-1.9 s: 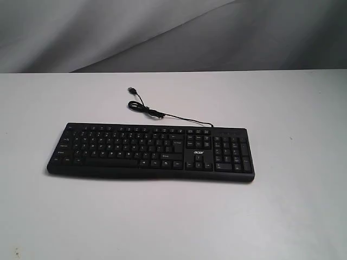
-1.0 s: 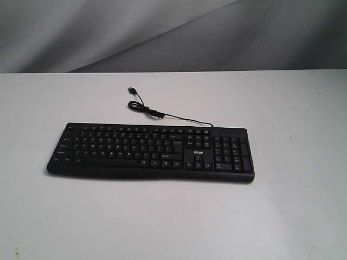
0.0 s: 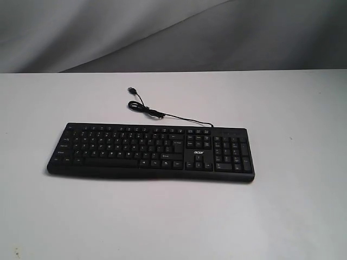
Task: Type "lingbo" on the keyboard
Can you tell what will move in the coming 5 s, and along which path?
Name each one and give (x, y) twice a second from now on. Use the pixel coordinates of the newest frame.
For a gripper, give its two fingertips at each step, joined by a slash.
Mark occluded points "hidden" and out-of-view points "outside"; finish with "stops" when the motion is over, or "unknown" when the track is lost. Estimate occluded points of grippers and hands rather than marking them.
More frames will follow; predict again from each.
robot's right gripper: outside (332, 48)/(332, 48) (268, 48)/(268, 48) (161, 79)/(161, 79) (124, 140)/(124, 140) (130, 140)/(130, 140) (130, 143)/(130, 143) (130, 145)/(130, 145) (120, 132)/(120, 132) stops

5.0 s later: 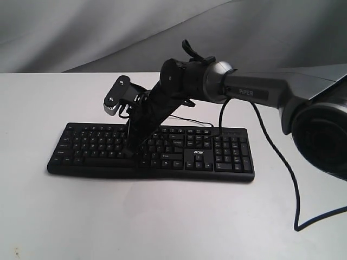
robot's right gripper: (119, 132)/(119, 132) (120, 134)/(120, 134) (121, 135)/(121, 135) (109, 137)/(109, 137) (103, 145)/(103, 145) (106, 151)/(106, 151) (104, 141)/(104, 141) (95, 136)/(95, 136) (95, 139)/(95, 139) stops

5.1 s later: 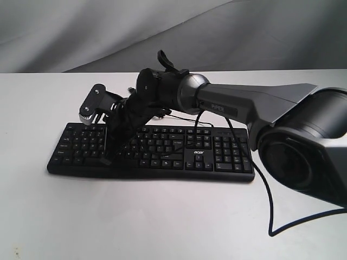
robot's right gripper: (95, 140)/(95, 140) (93, 138)/(93, 138) (95, 145)/(95, 145) (96, 146)/(96, 146) (97, 144)/(97, 144) (125, 132)/(125, 132) (125, 132)/(125, 132) (127, 131)/(127, 131) (130, 130)/(130, 130) (130, 131)/(130, 131) (130, 134)/(130, 134)

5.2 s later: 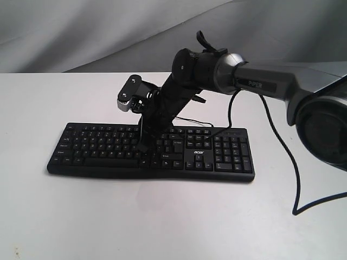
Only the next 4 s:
robot's right gripper: (130, 133)/(130, 133) (129, 135)/(129, 135) (124, 113)/(124, 113) outside outside outside outside outside outside

